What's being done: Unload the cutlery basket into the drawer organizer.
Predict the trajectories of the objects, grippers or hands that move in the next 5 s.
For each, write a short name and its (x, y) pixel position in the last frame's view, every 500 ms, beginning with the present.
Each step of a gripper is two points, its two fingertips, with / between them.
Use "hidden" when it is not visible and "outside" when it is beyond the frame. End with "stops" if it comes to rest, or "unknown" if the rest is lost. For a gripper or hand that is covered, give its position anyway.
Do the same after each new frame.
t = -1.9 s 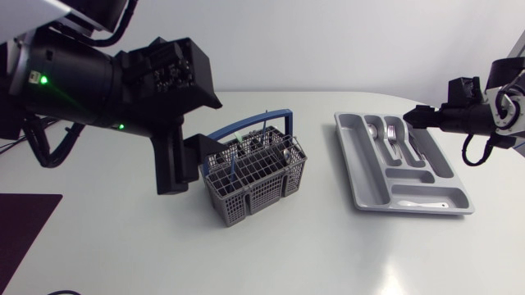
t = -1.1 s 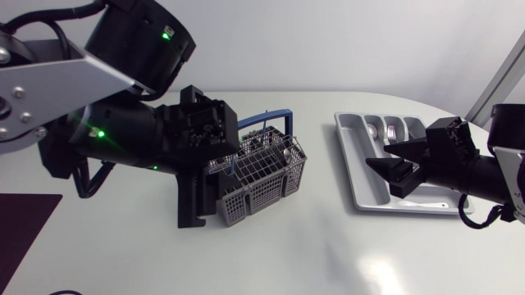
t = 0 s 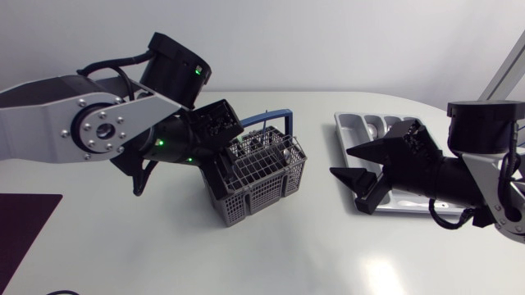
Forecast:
blue chopstick: (233, 179) (233, 179) (232, 168) (229, 148) (253, 150) (276, 158) (286, 164) (290, 165) (294, 164) (314, 159) (343, 153)
robot's left gripper: (229, 152)/(238, 173) (234, 162)/(238, 168) (230, 157)/(232, 162) (225, 127)/(228, 133) (248, 111)/(251, 117) (266, 126)/(270, 130) (278, 132)/(281, 135) (280, 130)/(284, 133) (280, 123)/(288, 131) (256, 61)/(287, 77) (264, 115)/(286, 145)
robot's right gripper: (329, 172)/(346, 153) (329, 171)/(347, 153) (323, 174)/(341, 154) (308, 172)/(326, 149) (307, 166)/(325, 140) (295, 177)/(309, 154) (285, 187)/(296, 169) (287, 182)/(290, 177) (288, 182)/(289, 181) (329, 170)/(329, 170) (369, 160)/(370, 160)

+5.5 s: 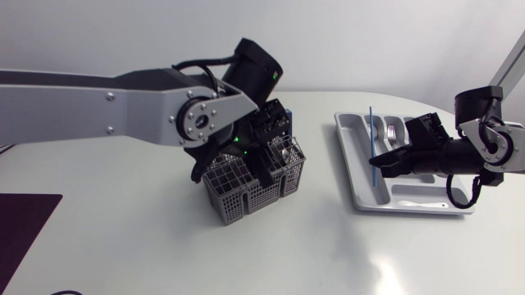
gray cutlery basket with blue handle: (251, 170) (251, 170) (251, 170) (251, 170) (251, 170) (251, 170) (251, 170) (251, 170) (251, 170) (248, 168) (241, 165)
blue chopstick: (372, 147) (372, 149) (368, 158) (363, 175) stops
small metal spoon: (283, 161) (283, 161) (283, 161) (283, 161) (283, 161) hidden (283, 161) hidden hidden (279, 162) (270, 163)
robot's left gripper: (256, 144)/(266, 163) (258, 164)/(260, 171) (270, 144)/(273, 150) (270, 150)/(274, 157) (278, 156)/(292, 166) (273, 156)/(295, 169) (275, 150)/(297, 161) (278, 150)/(301, 162) (236, 174)/(255, 196) (215, 201)/(229, 225) (186, 181)/(201, 201)
robot's right gripper: (369, 163)/(370, 163) (369, 164)/(369, 164) (367, 169)/(369, 169) (362, 151)/(381, 147) (361, 160)/(381, 156) (362, 165)/(383, 161) (363, 165)/(384, 161) (363, 164)/(384, 160) (336, 157)/(356, 151) (303, 151)/(321, 147) (286, 169)/(306, 164)

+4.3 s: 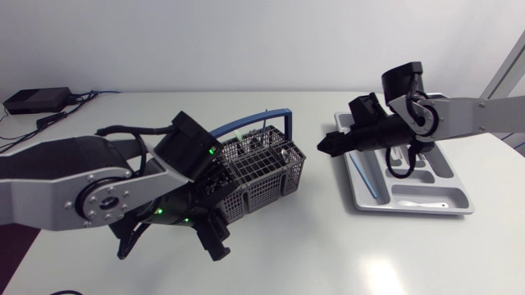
gray cutlery basket with blue handle: (251, 170) (244, 166) (237, 163) (233, 161) (233, 161) (233, 161) (233, 161) (236, 161) (234, 160) stops
small metal spoon: (283, 161) (274, 163) (265, 164) (259, 165) (259, 165) (259, 165) (261, 165) (263, 165) (262, 158) (260, 150) (262, 147)
robot's left gripper: (214, 206)/(227, 232) (202, 192)/(217, 214) (172, 172)/(188, 192) (224, 139)/(248, 158) (246, 150)/(272, 162) (252, 154)/(271, 162) (260, 161)/(271, 166) (264, 164)/(270, 166) (259, 150)/(264, 152) stops
robot's right gripper: (316, 149)/(335, 145) (294, 156)/(313, 152) (281, 171)/(301, 164) (312, 166)/(332, 161) (330, 166)/(349, 162) (334, 168)/(352, 164) (331, 170)/(350, 166) (313, 169)/(330, 161) (297, 175)/(315, 161) (292, 182)/(309, 160) (305, 190)/(318, 162)

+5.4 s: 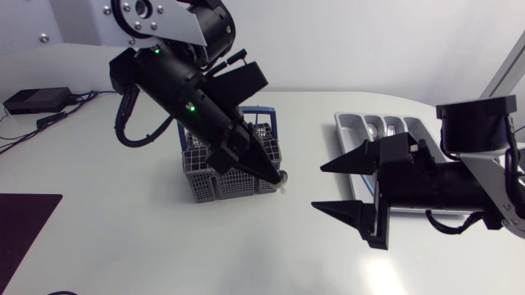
small metal spoon: (281, 180) (290, 208) (297, 212) (299, 220) (308, 224) (335, 210) (364, 196) (409, 179) (433, 176) (428, 188) (417, 199)
robot's left gripper: (275, 187)/(277, 192) (283, 216)/(282, 221) (292, 220)/(291, 224) (294, 226)/(294, 231) (297, 199)/(297, 215) (268, 141)/(278, 161) (240, 140)/(256, 162) (226, 144)/(244, 166) (220, 147)/(240, 170) (213, 145)/(233, 169) (193, 145)/(215, 170)
robot's right gripper: (309, 206)/(320, 169) (303, 239)/(306, 199) (295, 238)/(297, 213) (296, 229)/(296, 221) (300, 233)/(301, 232) (331, 216)/(331, 216) (361, 201)/(361, 201) (408, 179)/(408, 179) (434, 181)/(434, 181) (423, 194)/(424, 194) (419, 197)/(427, 180)

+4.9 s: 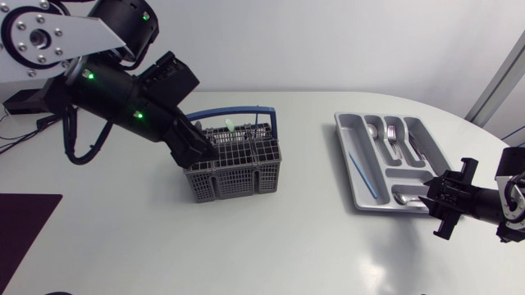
gray cutlery basket with blue handle: (231, 158) (231, 158) (231, 158) (231, 158) (231, 158) (232, 158) (237, 157) (242, 164) stops
blue chopstick: (256, 129) (256, 129) (256, 129) (256, 129) (256, 129) (257, 129) (264, 131) (276, 143) (277, 144) (278, 145) (276, 163)
robot's left gripper: (200, 145)/(222, 170) (156, 151)/(180, 172) (154, 157)/(178, 174) (158, 163)/(182, 177) (158, 158)/(183, 173) (163, 157)/(187, 171) (173, 150)/(197, 166) (174, 141)/(197, 156) (182, 172)/(186, 177) (194, 180)/(196, 182) (212, 143)/(215, 145)
robot's right gripper: (418, 200)/(423, 187) (393, 168)/(410, 142) (315, 143)/(334, 126) (281, 144)/(301, 131) (275, 151)/(294, 138) (291, 146)/(311, 134) (282, 163)/(301, 149) (298, 164)/(318, 149) (307, 143)/(311, 141) (289, 146)/(289, 146) (286, 178)/(286, 178)

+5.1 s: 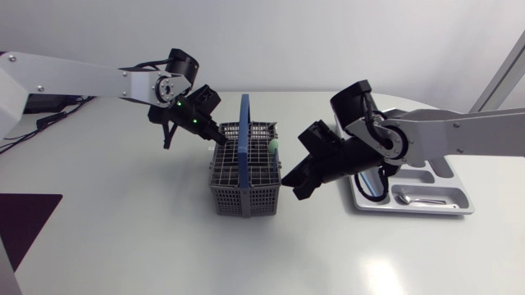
blue chopstick: (276, 168) (274, 169) (274, 170) (274, 169) (276, 167) (278, 165) (299, 161) (348, 152) (377, 154) (374, 166) (372, 170)
robot's left gripper: (219, 139)/(221, 141) (209, 144)/(211, 145) (200, 155)/(203, 158) (206, 173)/(208, 176) (205, 174)/(208, 178) (208, 175)/(210, 179) (213, 179)/(216, 183) (218, 182)/(220, 186) stops
robot's right gripper: (281, 184)/(281, 184) (297, 181)/(300, 176) (280, 178)/(289, 162) (268, 179)/(278, 162) (268, 169)/(271, 163) (274, 166)/(274, 166) (284, 139)/(285, 138) (358, 124)/(359, 123) (378, 148)/(378, 147) (371, 159)/(371, 159) (363, 159)/(363, 159)

